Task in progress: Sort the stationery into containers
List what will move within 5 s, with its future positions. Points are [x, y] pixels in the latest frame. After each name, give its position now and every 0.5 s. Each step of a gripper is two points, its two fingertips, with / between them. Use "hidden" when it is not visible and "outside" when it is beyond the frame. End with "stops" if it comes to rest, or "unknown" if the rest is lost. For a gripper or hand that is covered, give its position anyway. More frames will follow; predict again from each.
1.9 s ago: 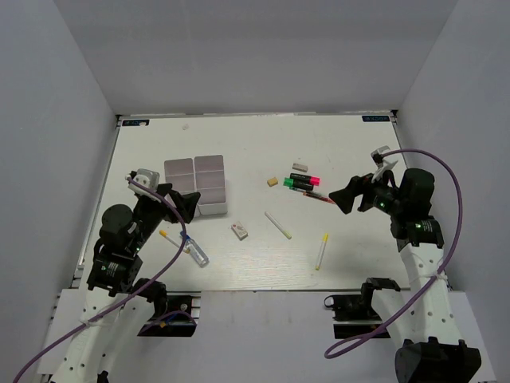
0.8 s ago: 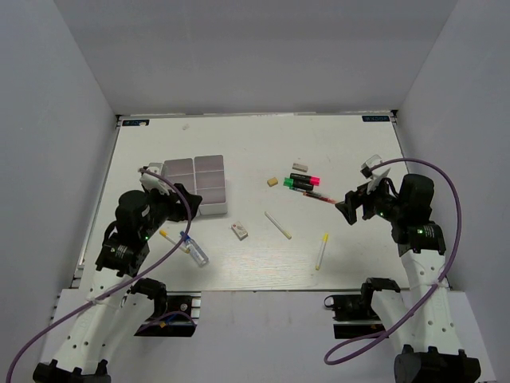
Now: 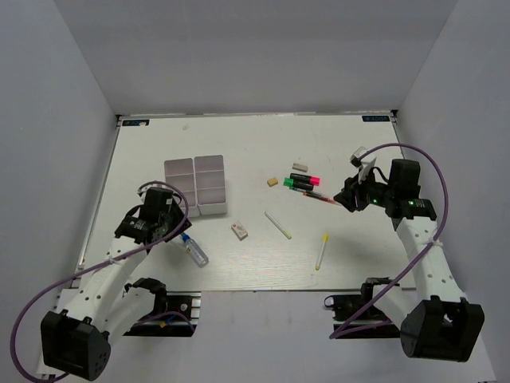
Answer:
clear spray bottle with blue cap: [194, 249] [194, 249] [196, 248] [199, 248] [202, 244] [211, 229] hidden hidden hidden [168, 155] hidden
robot's left gripper: [179, 230]/[189, 224] [177, 245]/[190, 237] [187, 246]/[199, 239] [193, 244]/[202, 239] [196, 247]/[205, 242] [207, 216]/[216, 213] [170, 169]/[178, 162] [168, 155]/[174, 147] [163, 155]/[168, 147] [164, 159]/[169, 152] [165, 168]/[177, 152]
robot's right gripper: [334, 197]/[341, 190] [332, 193]/[340, 185] [331, 195]/[339, 186] [330, 196]/[340, 186] [330, 198]/[340, 186] [333, 194]/[333, 194] stops

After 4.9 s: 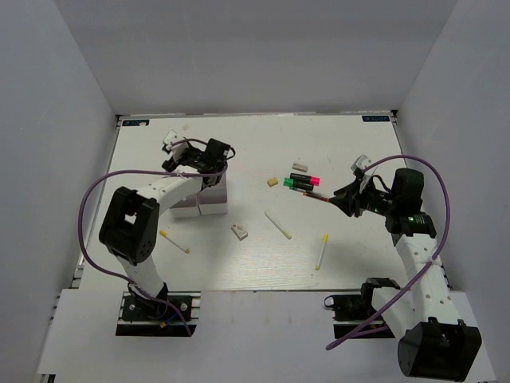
white pen with pale yellow tip: [278, 225] [278, 225] [278, 225] [278, 225] [278, 225] [275, 215] [256, 190] [221, 161] [208, 161] [203, 160] hidden
robot's left gripper: [164, 166]/[175, 152] [169, 160]/[188, 145] [182, 196]/[200, 197] [186, 198]/[206, 201] [187, 199]/[208, 203] [187, 200]/[208, 202] [176, 205]/[198, 200] [171, 207]/[192, 199] stops
robot's right gripper: [329, 198]/[333, 192] [326, 202]/[332, 195] [309, 196]/[312, 192] [272, 220]/[279, 208] [267, 222]/[275, 210] [271, 219]/[271, 217] [243, 166]/[244, 164] [211, 163]/[211, 161] [197, 160]/[196, 158] [191, 166]/[191, 164] [197, 162]/[195, 154]

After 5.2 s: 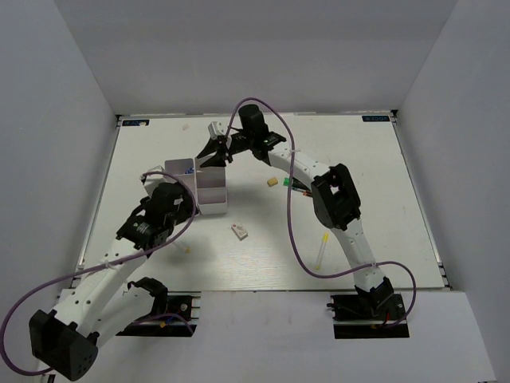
white marker with orange cap: [175, 242] [175, 242] [175, 242] [175, 242] [175, 242] [190, 211] [210, 173] [221, 148] [217, 149] [214, 151] [214, 155]
robot's left gripper: [170, 213]/[192, 203] [176, 233]/[188, 223] [167, 244]/[177, 233] [166, 248]/[176, 237] [170, 240]/[172, 238] [177, 222]/[179, 220] [210, 165]/[212, 165] [221, 143]/[224, 144] [217, 140]/[220, 141] [214, 149]/[216, 150] [212, 152]/[215, 154]
robot's right gripper: [200, 165]/[197, 157] [246, 133]/[246, 133] [281, 185]/[286, 179] [286, 195]/[290, 189] [290, 197]/[294, 190] [292, 197]/[296, 190] [292, 199]/[295, 194] [293, 198]/[296, 192] stops

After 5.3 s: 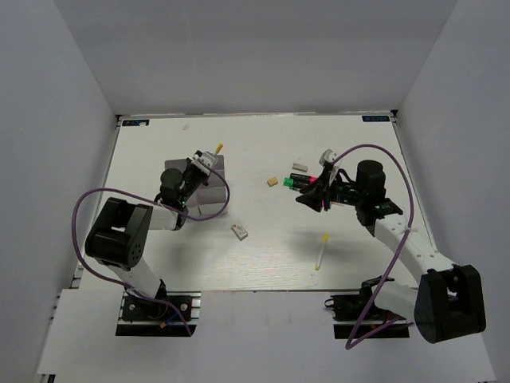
white marker with orange cap: [214, 156] [219, 164] [219, 163] [219, 163] [219, 163] [219, 163] [214, 165] [204, 169] hidden hidden hidden
white marker with yellow cap: [322, 251] [322, 251] [322, 251] [322, 251] [320, 252] [319, 252] hidden hidden [237, 161] [209, 150] [201, 155]
robot's left gripper: [213, 155]/[216, 156] [202, 146]/[220, 159] [195, 132]/[213, 132] [184, 192]/[204, 191] [180, 194]/[201, 194] [179, 194]/[200, 194] [178, 194]/[199, 194] [178, 193]/[199, 194] [167, 193]/[189, 194] [163, 192]/[186, 193] [163, 191]/[185, 193]
robot's right gripper: [296, 197]/[299, 190] [294, 202]/[299, 190] [309, 216]/[308, 212] [331, 260]/[322, 247] [328, 264]/[319, 252] [322, 260]/[312, 250] [320, 256]/[314, 252] [299, 236]/[298, 235] [232, 158]/[232, 156] [205, 149]/[205, 148] [198, 154]/[198, 153]

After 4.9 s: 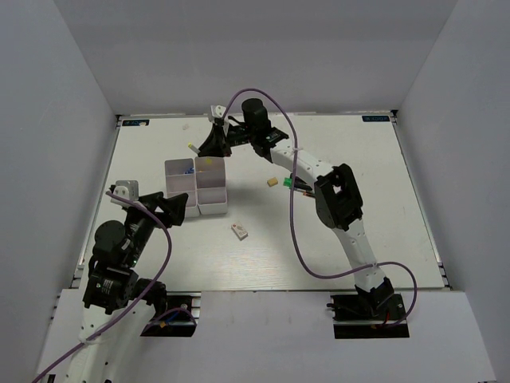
white marker with yellow cap: [200, 154] [205, 159] [202, 167] [202, 167] [202, 167] [202, 167] [202, 167] [202, 167] [202, 167] [202, 167] hidden
robot's left gripper: [163, 191]/[185, 193] [164, 191]/[187, 193] [182, 191]/[200, 193] [212, 210]/[221, 209] [230, 226]/[249, 225] [235, 233]/[256, 228] [234, 234]/[252, 228] [235, 231]/[243, 229] [236, 226]/[244, 223] [202, 190]/[209, 184] [179, 183]/[184, 175]
robot's right gripper: [198, 153]/[198, 152] [203, 159]/[201, 147] [217, 147]/[222, 130] [295, 167]/[309, 156] [313, 177]/[318, 174] [315, 187]/[321, 184] [318, 189]/[324, 185] stops

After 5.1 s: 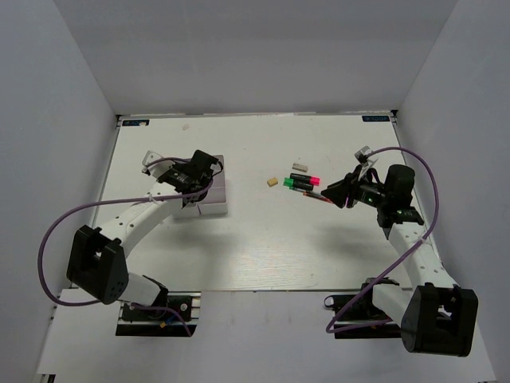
small grey eraser: [300, 167] [300, 167] [300, 167] [300, 167] [300, 167] [300, 167] [300, 167] hidden hidden [236, 182] [214, 184]
robot's left gripper: [178, 181]/[182, 174] [181, 183]/[184, 175] [179, 186]/[184, 174] [180, 182]/[185, 172] [211, 177]/[234, 177] [205, 187]/[227, 198] [205, 189]/[227, 201] [205, 189]/[227, 201] [199, 188]/[222, 200] [192, 187]/[214, 203] [193, 187]/[215, 204]
robot's right gripper: [321, 191]/[327, 186] [322, 191]/[327, 186] [322, 191]/[327, 186] [321, 191]/[331, 182] [316, 161]/[323, 153] [297, 159]/[302, 152] [295, 168]/[301, 158] [296, 166]/[297, 164] [271, 167]/[271, 165] [229, 183]/[229, 180] [207, 188]/[207, 185]

